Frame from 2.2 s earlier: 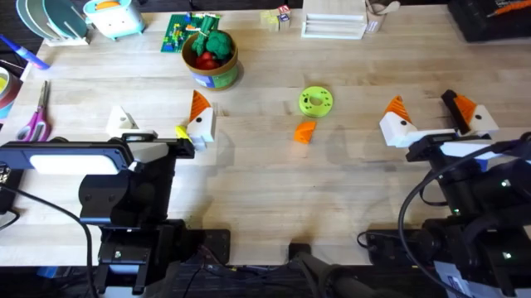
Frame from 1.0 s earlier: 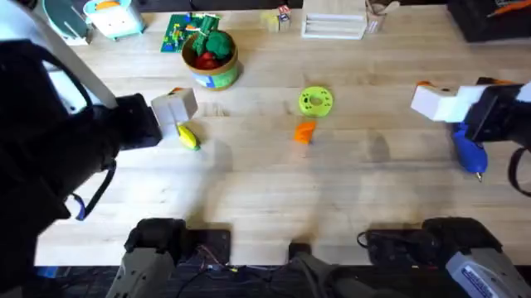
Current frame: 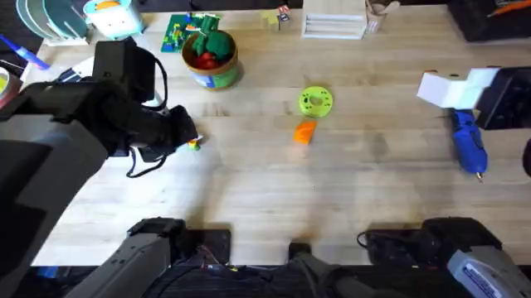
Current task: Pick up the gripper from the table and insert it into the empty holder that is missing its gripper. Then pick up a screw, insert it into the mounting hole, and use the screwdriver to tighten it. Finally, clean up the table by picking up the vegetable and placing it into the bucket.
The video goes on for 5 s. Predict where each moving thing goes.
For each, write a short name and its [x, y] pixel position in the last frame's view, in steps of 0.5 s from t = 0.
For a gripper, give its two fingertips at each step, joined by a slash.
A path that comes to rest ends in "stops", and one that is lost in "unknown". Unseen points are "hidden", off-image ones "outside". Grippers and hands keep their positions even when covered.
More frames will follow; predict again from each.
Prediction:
left gripper: [143, 135]/[199, 132] [182, 104]/[247, 113] [222, 73]/[296, 93] [253, 50]/[332, 84] [251, 60]/[318, 116] [238, 107]/[298, 156] [233, 110]/[295, 161] [232, 111]/[295, 161] [232, 113]/[295, 159] [232, 115]/[295, 156] [232, 117]/[295, 154]
right gripper: [426, 72]/[488, 69] [426, 72]/[488, 69] [426, 72]/[488, 69] [426, 72]/[488, 69] [426, 72]/[488, 69] [426, 72]/[488, 69] [426, 72]/[488, 69] [426, 72]/[488, 69] [405, 87]/[456, 79] [365, 111]/[405, 89] [324, 132]/[356, 100]

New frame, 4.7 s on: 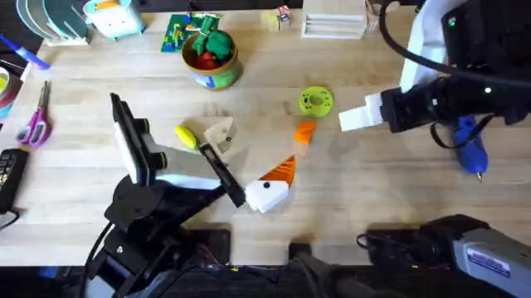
orange gripper fingertip: [305, 132] [305, 132] [305, 132] [306, 132] [309, 105] [290, 97] [253, 127] [245, 124] [244, 124] [236, 128] [230, 129]
left gripper: [232, 117]/[295, 154] [232, 117]/[295, 154] [232, 117]/[295, 154] [232, 117]/[295, 154] [232, 117]/[295, 154] [232, 117]/[295, 154] [232, 117]/[295, 154] [229, 116]/[291, 150] [229, 116]/[291, 149] [226, 116]/[289, 146] [222, 115]/[285, 140]
right gripper: [345, 123]/[382, 93] [310, 138]/[339, 105] [302, 141]/[322, 116] [306, 134]/[313, 127] [308, 108]/[314, 100] [290, 101]/[287, 94] [261, 127]/[256, 119] [253, 123]/[249, 116] [251, 123]/[247, 116] [239, 128]/[235, 120] [233, 129]/[228, 121]

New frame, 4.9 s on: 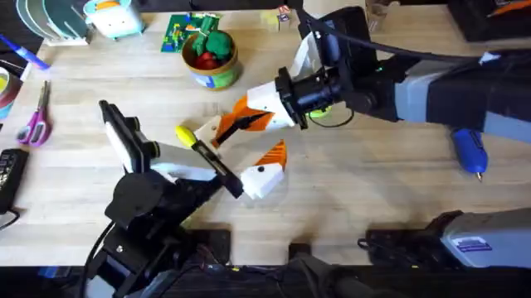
left gripper: [221, 115]/[284, 139] [225, 116]/[288, 145] [235, 118]/[291, 149] [258, 121]/[291, 149] stops
right gripper: [231, 129]/[227, 122] [238, 131]/[230, 118] [254, 125]/[240, 107] [296, 98]/[276, 82] [301, 113]/[291, 104] [308, 110]/[300, 104] [310, 109]/[306, 105] [310, 108]/[308, 106] [312, 103]/[309, 101] [314, 97]/[312, 95] [288, 101]/[285, 99]

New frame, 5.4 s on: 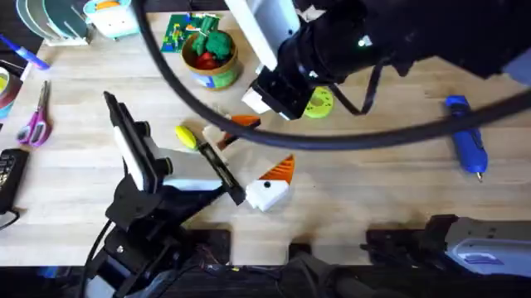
orange gripper fingertip: [239, 129] [239, 129] [239, 129] [240, 129] [240, 129] [240, 130] hidden hidden [257, 145] stops
left gripper: [261, 120]/[294, 154] [261, 120]/[295, 155] [261, 120]/[295, 155] [261, 121]/[295, 155] [262, 121]/[295, 156] [262, 122]/[295, 157] [264, 123]/[293, 155] [271, 130]/[285, 146] [276, 136]/[278, 138] stops
right gripper: [261, 106]/[259, 103] [233, 127]/[231, 124] [230, 128]/[228, 125] [228, 129]/[225, 127] [226, 130]/[223, 128] [227, 133]/[222, 128] [248, 133]/[243, 121] [361, 108]/[386, 101] [460, 85]/[509, 81] [476, 87]/[523, 82] [448, 116]/[503, 107]

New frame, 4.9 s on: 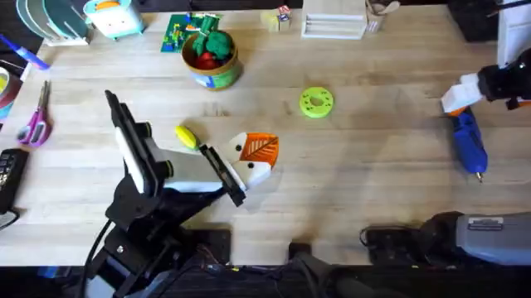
blue electric screwdriver: [467, 137] [467, 137] [467, 137] [467, 137] [464, 135] [479, 95] [494, 55] [452, 13] [316, 16] [260, 36] [237, 55]
right gripper: [450, 114]/[508, 105] [440, 121]/[485, 114] [434, 123]/[480, 121] [444, 120]/[476, 119] [446, 116]/[473, 118] [467, 72]/[495, 77] [488, 28]/[516, 35] [448, 0]/[479, 0] [302, 1]/[325, 0] [240, 11]/[255, 1] [209, 35]/[232, 5]

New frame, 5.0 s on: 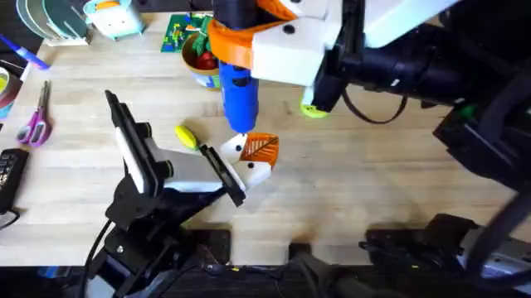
orange gripper fingertip: [257, 145] [257, 145] [257, 145] [257, 145] [257, 145] [257, 145] [257, 145] [257, 145] [251, 139] [245, 133] [241, 130]
small black screw: [238, 147] [238, 147] [238, 147] [238, 147] [238, 147] [238, 147] [238, 147] [238, 147] [233, 140] [227, 133] [224, 129]
blue electric screwdriver: [237, 55] [225, 62] [220, 62] [221, 63] [223, 65] [260, 54] [304, 39] [348, 25] [352, 41] [356, 57] [358, 66]
left gripper: [276, 136]/[278, 138] [276, 136]/[278, 138] [276, 136]/[278, 138] [276, 136]/[278, 138] [276, 136]/[278, 138] [276, 136]/[278, 138] [276, 136]/[278, 138] [276, 136]/[278, 138] [271, 130]/[284, 145] [266, 125]/[291, 152] [263, 122]/[295, 156]
right gripper: [209, 35]/[232, 5] [195, 42]/[218, 14] [191, 46]/[214, 19] [191, 48]/[215, 21] [195, 49]/[218, 21] [235, 37]/[257, 16] [283, 23]/[305, 9] [332, 8]/[353, 2] [336, 31]/[355, 19] [340, 54]/[357, 37] [342, 68]/[358, 48]

